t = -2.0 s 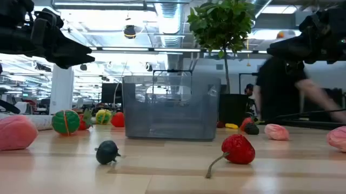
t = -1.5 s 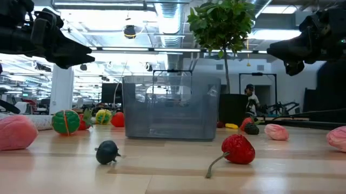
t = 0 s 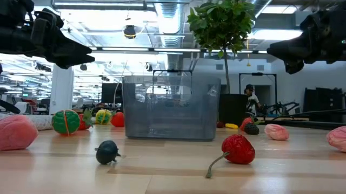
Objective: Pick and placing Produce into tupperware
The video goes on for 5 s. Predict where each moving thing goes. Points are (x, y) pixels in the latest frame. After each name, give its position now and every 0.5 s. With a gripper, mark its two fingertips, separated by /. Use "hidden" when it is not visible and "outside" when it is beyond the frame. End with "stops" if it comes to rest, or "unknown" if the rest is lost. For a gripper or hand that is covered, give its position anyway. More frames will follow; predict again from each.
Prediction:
robot's left gripper: (94, 62)/(91, 55) (94, 62)/(91, 55) (95, 57)/(92, 48) (96, 52)/(93, 39) (95, 56)/(94, 42) stops
robot's right gripper: (270, 48)/(267, 52) (272, 26)/(268, 32) (275, 23)/(270, 30) (270, 40)/(267, 46) (258, 52)/(259, 57) (257, 85)/(258, 87) (263, 90)/(265, 94) (266, 113)/(271, 115) (265, 125)/(268, 124) (260, 124)/(264, 123) (261, 124)/(262, 123)

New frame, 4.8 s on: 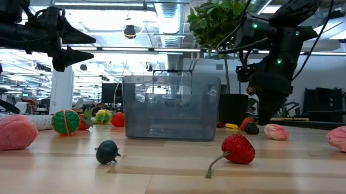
red strawberry with stem: (248, 124) (245, 123) (228, 106) (205, 71) (188, 73) (180, 85) (178, 100) (188, 123) stops
robot's left gripper: (94, 57)/(96, 43) (94, 57)/(96, 43) (94, 57)/(96, 44) (94, 57)/(96, 44) (94, 56)/(96, 43) (94, 57)/(96, 44) (94, 57)/(96, 44) (94, 57)/(96, 44) (94, 59)/(96, 46) (96, 62)/(97, 49) (101, 79)/(103, 72)
robot's right gripper: (261, 124)/(263, 123) (259, 123)/(259, 123) (240, 102)/(240, 102) (219, 67)/(219, 67) (203, 72)/(203, 72) (189, 88)/(189, 88) (189, 88)/(190, 88) (187, 81)/(187, 83) outside outside outside/(249, 5)

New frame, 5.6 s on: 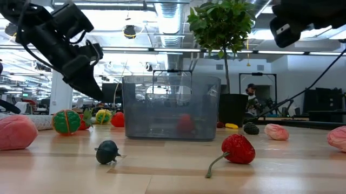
large red strawberry: (119, 120) (119, 120) (119, 120) (121, 117) (133, 98) (152, 65) (163, 79) (158, 117) (159, 122) stops
robot's left gripper: (101, 101)/(103, 100) (103, 112)/(105, 114) (106, 115)/(107, 115) (114, 109)/(114, 109) (133, 86)/(133, 86) (146, 53)/(146, 53) (159, 70)/(159, 70) (161, 78)/(161, 75) (159, 70)/(161, 67) (140, 54)/(146, 51) (124, 28)/(128, 21)
robot's right gripper: (284, 3)/(275, 11) (289, 8)/(279, 16) (290, 8)/(280, 16) (290, 8)/(280, 16) (290, 8)/(280, 16) (289, 8)/(280, 16) (289, 8)/(280, 16) (290, 9)/(280, 17) (289, 13)/(280, 21) (277, 16)/(270, 24) (261, 36)/(258, 42)

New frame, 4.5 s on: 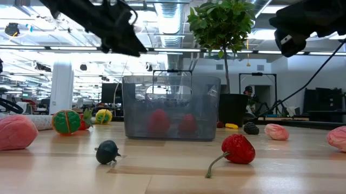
small pink toy produce: (277, 132) (277, 132) (277, 132) (277, 132) (277, 132) (276, 131) (271, 129) (250, 97) (221, 62) (201, 76) (181, 89)
robot's left gripper: (140, 54)/(146, 51) (124, 28)/(128, 21) (115, 25)/(115, 15) (108, 23)/(102, 11) (107, 22)/(101, 10) (107, 22)/(100, 10) (107, 22)/(100, 10) (107, 22)/(100, 10) (108, 24)/(101, 12) (108, 28)/(102, 16) (108, 29)/(102, 17)
robot's right gripper: (277, 16)/(270, 24) (261, 36)/(258, 42) (267, 53)/(267, 68) (273, 91)/(274, 99) (275, 122)/(276, 124) (276, 132)/(276, 132) (271, 129)/(271, 129) (251, 93)/(251, 95) (216, 53)/(217, 56) (189, 63)/(190, 66) (179, 88)/(181, 91)

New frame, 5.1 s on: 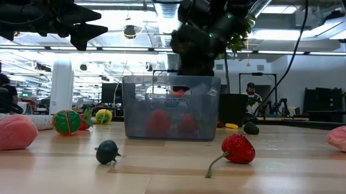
small pink toy produce: (177, 92) (180, 124) stops
leafy red strawberry: (83, 121) (83, 121) (83, 121) (83, 121) (83, 121) (83, 121) (83, 121) (82, 121) (83, 116) (121, 77) (145, 47)
robot's left gripper: (108, 30)/(102, 18) (108, 32)/(102, 21) (107, 46)/(107, 36) (97, 68)/(94, 59) (95, 82)/(91, 75) (95, 102)/(89, 98) (96, 115)/(91, 113) (96, 115)/(94, 115) (102, 107)/(102, 107) (136, 64)/(136, 64) (154, 29)/(154, 29)
robot's right gripper: (176, 90)/(179, 93) (176, 88)/(179, 93) (182, 27)/(182, 38) (214, 8)/(212, 20) outside outside outside outside outside outside outside

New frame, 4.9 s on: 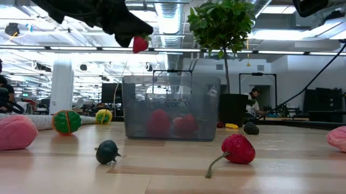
leafy red strawberry: (141, 44) (161, 59) (176, 83) (177, 96) (178, 110) (179, 123) stops
robot's left gripper: (153, 31)/(153, 31) (176, 49)/(176, 49) (192, 70)/(192, 70) (193, 56)/(193, 50) (164, 2)/outside outside (104, 10)/(99, 4) (99, 12)/(94, 6) stops
robot's right gripper: outside outside outside outside outside/(276, 5) (283, 7)/(276, 18) (275, 29)/(270, 37) (264, 75)/(265, 81) (256, 100)/(256, 105) (253, 124)/(252, 126) (246, 131)/(247, 132)

